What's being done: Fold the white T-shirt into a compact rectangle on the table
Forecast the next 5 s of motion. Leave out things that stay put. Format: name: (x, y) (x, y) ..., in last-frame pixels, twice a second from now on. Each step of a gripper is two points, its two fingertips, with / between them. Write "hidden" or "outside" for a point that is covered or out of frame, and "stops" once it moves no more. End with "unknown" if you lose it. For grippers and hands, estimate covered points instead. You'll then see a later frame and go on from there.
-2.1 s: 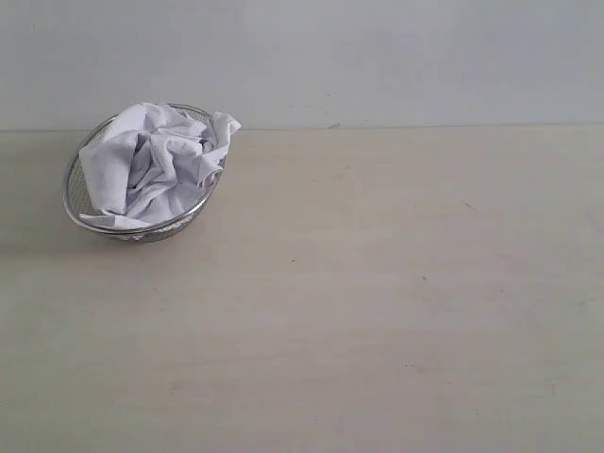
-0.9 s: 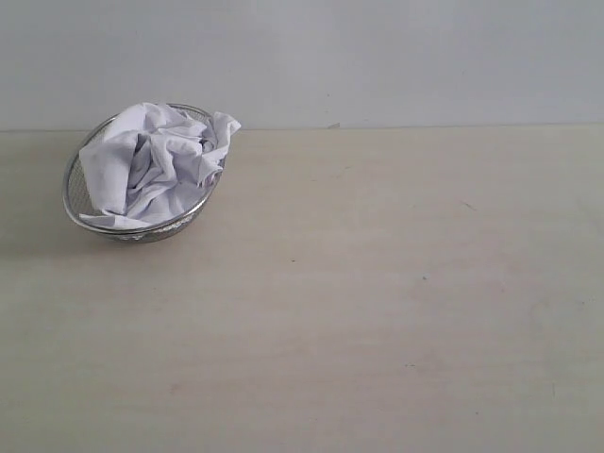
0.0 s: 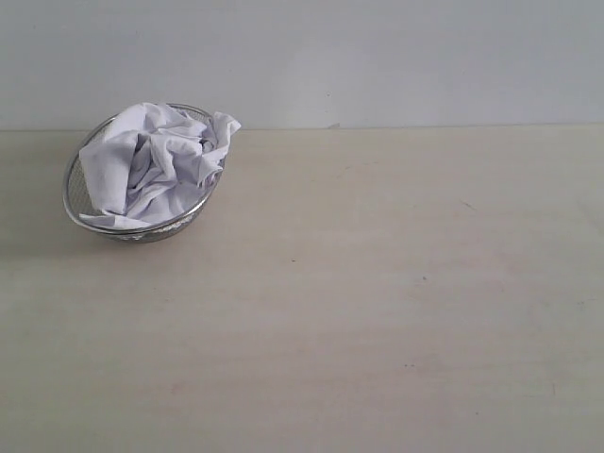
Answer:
robot's left gripper: outside outside outside (18, 43)/(22, 43) (87, 68)/(90, 68) (96, 83)/(99, 84) (74, 25)/(78, 25) (148, 27)/(151, 27) (130, 16)/(133, 15) outside/(150, 1) outside

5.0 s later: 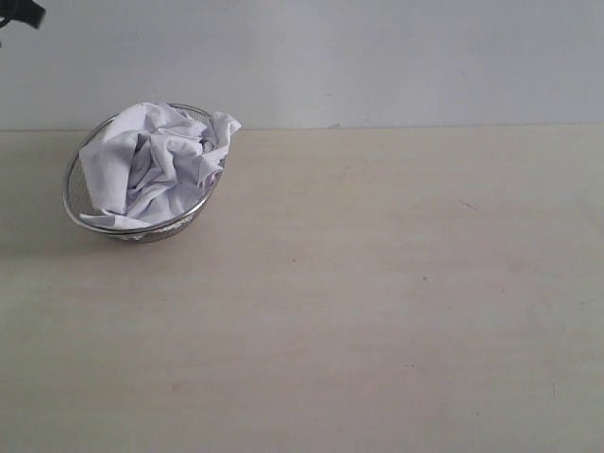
white T-shirt: (153, 165) (153, 165) (153, 165) (153, 166) (154, 167) (160, 169) (170, 171) (187, 173) (168, 174) (138, 150) (210, 103)
wire mesh basket: (144, 173) (144, 173) (144, 173) (145, 173) (145, 173) (150, 175) (158, 176) (173, 175) (153, 177) (108, 179) (103, 181)
robot's left gripper: outside (141, 50)/(144, 50) (142, 100)/(146, 100) (113, 90)/(152, 94) (152, 132)/(172, 132) (130, 133)/(187, 133) (154, 173)/(208, 164) (185, 196)/(225, 188) (154, 207)/(171, 208) (123, 192)/(140, 192) (172, 3)/outside

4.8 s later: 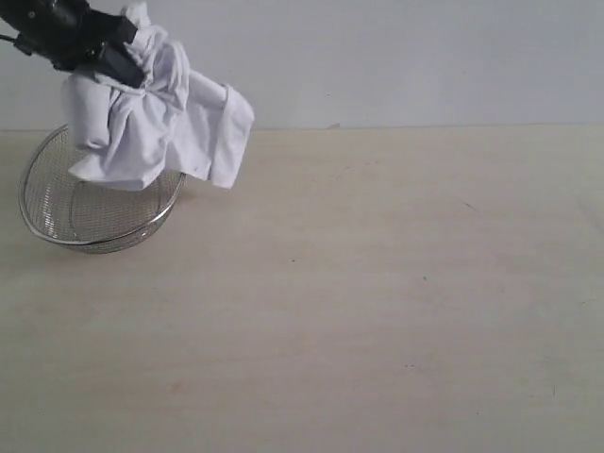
white T-shirt: (156, 113) (291, 87) (312, 185) (310, 213) (309, 214) (305, 212) stops
robot's left gripper: (123, 86)/(140, 85) (256, 24)/(272, 20) (283, 162)/(300, 161) (281, 192)/(298, 193) (276, 187)/(305, 189) (281, 174)/(292, 175) (265, 174)/(276, 174) stops
robot's right gripper: outside outside outside outside (485, 208)/(486, 208) (432, 178)/(432, 178) (405, 175)/(405, 175) (409, 229)/(414, 231) (384, 222)/(409, 230) (362, 235)/(371, 237) (361, 237)/(362, 237)

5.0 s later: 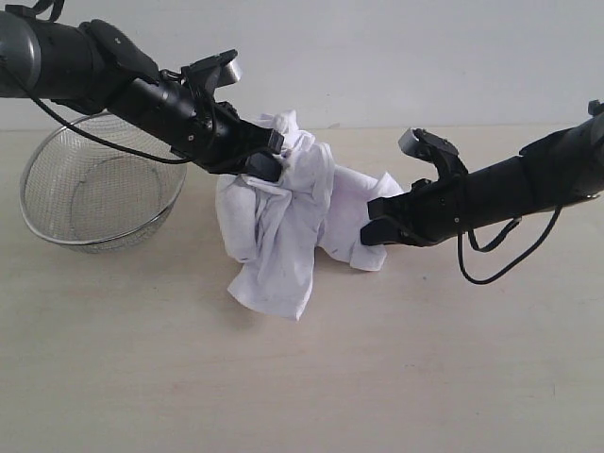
white T-shirt: (301, 212) (301, 212) (301, 212) (301, 212) (299, 207) (294, 206) (294, 212) (296, 220) (299, 226) stops
robot's left gripper: (270, 173)/(280, 173) (270, 173)/(280, 173) (270, 173)/(280, 173) (270, 173)/(280, 173) (270, 172)/(280, 173) (257, 156)/(287, 160) (236, 95)/(268, 98) (236, 101)/(268, 105) (233, 103)/(265, 108) (242, 105)/(253, 107) (244, 110)/(254, 111)
robot's right gripper: (361, 237)/(362, 237) (361, 237)/(362, 237) (361, 237)/(361, 237) (360, 237)/(361, 237) (359, 238)/(360, 238) (356, 242)/(357, 242) (367, 227)/(368, 227) (370, 238)/(371, 238) (376, 247)/(377, 247) stops

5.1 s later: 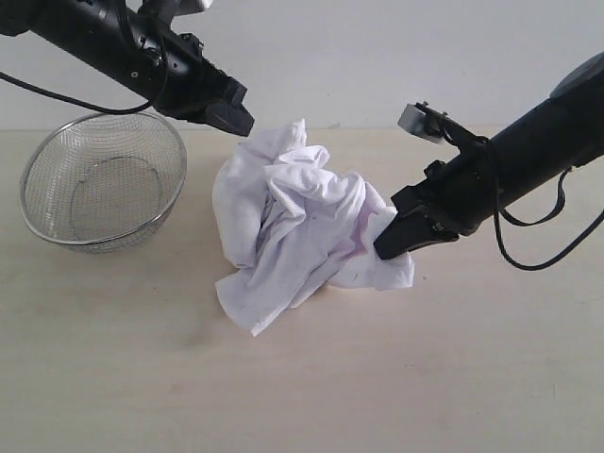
white T-shirt: (299, 227) (309, 232) (330, 253) (359, 287) stops
robot's left gripper: (244, 122)/(254, 125) (212, 198)/(235, 205) (222, 288)/(239, 291) (243, 270)/(246, 270) (253, 259)/(255, 259) (275, 287)/(277, 288) (247, 288)/(249, 291) (261, 344)/(270, 358) (267, 378)/(292, 415) (271, 372)/(288, 397) (277, 373)/(301, 406)
robot's right gripper: (377, 250)/(377, 250) (405, 249)/(405, 249) (447, 307)/(448, 307) (497, 347)/(498, 347) (479, 330)/(517, 323) (469, 276)/(470, 276) (440, 289)/(441, 289) (429, 307)/(429, 307) (418, 316)/(419, 316) stops

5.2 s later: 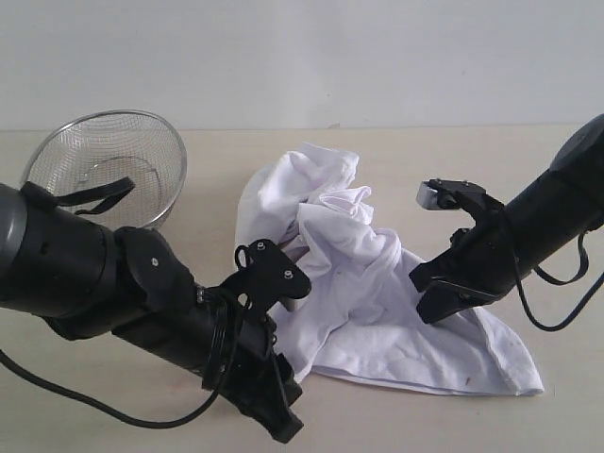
white T-shirt: (360, 288) (362, 287) (363, 286) (367, 291) (374, 298) (379, 302) stops
robot's left gripper: (277, 369)/(298, 398) (284, 359)/(286, 363) (288, 262)/(291, 266) (238, 264)/(242, 267) (182, 347)/(186, 349) (175, 337)/(179, 339) (165, 242)/(205, 258) (234, 154)/(272, 170) (284, 152)/(317, 168) (267, 150)/(299, 165) (223, 156)/(239, 162)
robot's right gripper: (418, 315)/(418, 315) (418, 314)/(419, 314) (422, 313)/(423, 313) (445, 320)/(446, 320) (497, 323)/(498, 323) (498, 323)/(499, 323) (496, 320)/(497, 320) (482, 272)/(483, 272) (399, 183)/(429, 183) (373, 190)/(401, 198) (315, 122)/(317, 122)

